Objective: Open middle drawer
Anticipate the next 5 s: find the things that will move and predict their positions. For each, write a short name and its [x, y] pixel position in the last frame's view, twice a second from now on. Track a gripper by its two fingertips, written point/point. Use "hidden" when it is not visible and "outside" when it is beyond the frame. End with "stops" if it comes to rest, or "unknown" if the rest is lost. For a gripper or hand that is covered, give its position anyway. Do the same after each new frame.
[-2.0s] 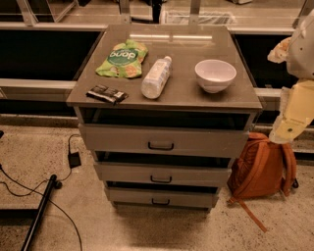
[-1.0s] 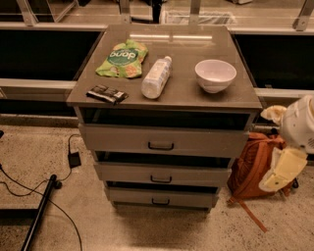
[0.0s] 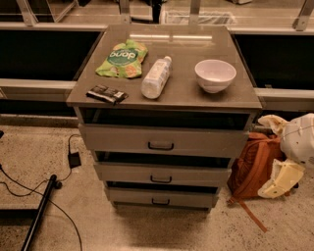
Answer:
robot gripper: [259, 120]/[259, 194] [247, 138]/[253, 209] [238, 152]/[250, 219] [232, 157]/[248, 223] [221, 163]/[236, 225] [211, 168]/[223, 225] [205, 169]/[215, 222] [201, 164]/[206, 213] [199, 160]/[199, 204] [199, 164]/[197, 195] [201, 167]/[199, 194]

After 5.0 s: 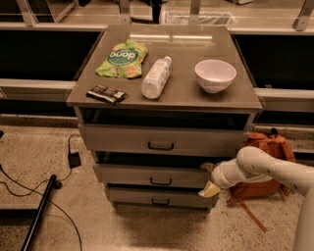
grey drawer with black handle: [162, 173] [162, 176] [161, 177] [161, 177] [161, 177] [161, 177] [161, 177] [161, 177] [161, 177] [161, 179] [161, 182]
robot gripper: [201, 167]/[199, 194] [204, 177]/[205, 202] [207, 189]/[214, 221] [207, 186]/[219, 232] [204, 175]/[218, 233] [197, 170]/[209, 224] [195, 168]/[201, 219] [197, 168]/[202, 217] [199, 171]/[203, 215] [197, 178]/[200, 208] [198, 186]/[201, 206]

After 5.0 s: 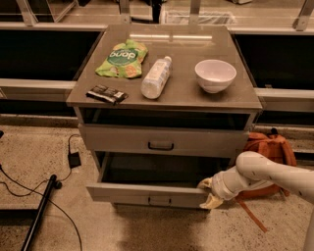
grey drawer with black handle: [161, 182] [161, 188] [160, 191] stops
robot gripper: [198, 186]/[201, 206] [205, 199]/[212, 223] [214, 204]/[229, 246] [213, 202]/[228, 240] [207, 195]/[217, 220] [200, 189]/[206, 204] [194, 188]/[196, 193] [192, 190]/[194, 194] [191, 192]/[192, 196] [190, 194]/[191, 198] [190, 197]/[192, 201]

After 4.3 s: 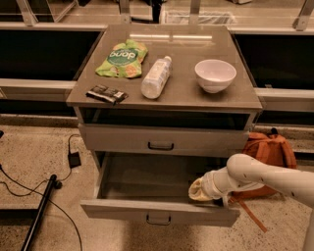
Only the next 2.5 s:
grey drawer with black handle: [160, 191] [160, 192] [160, 193] [160, 194] [160, 197] [160, 200]
robot gripper: [189, 193]/[191, 197] [190, 196]/[192, 200] [190, 199]/[192, 204] [191, 203]/[194, 208] [193, 209]/[195, 214] [193, 217]/[195, 221]

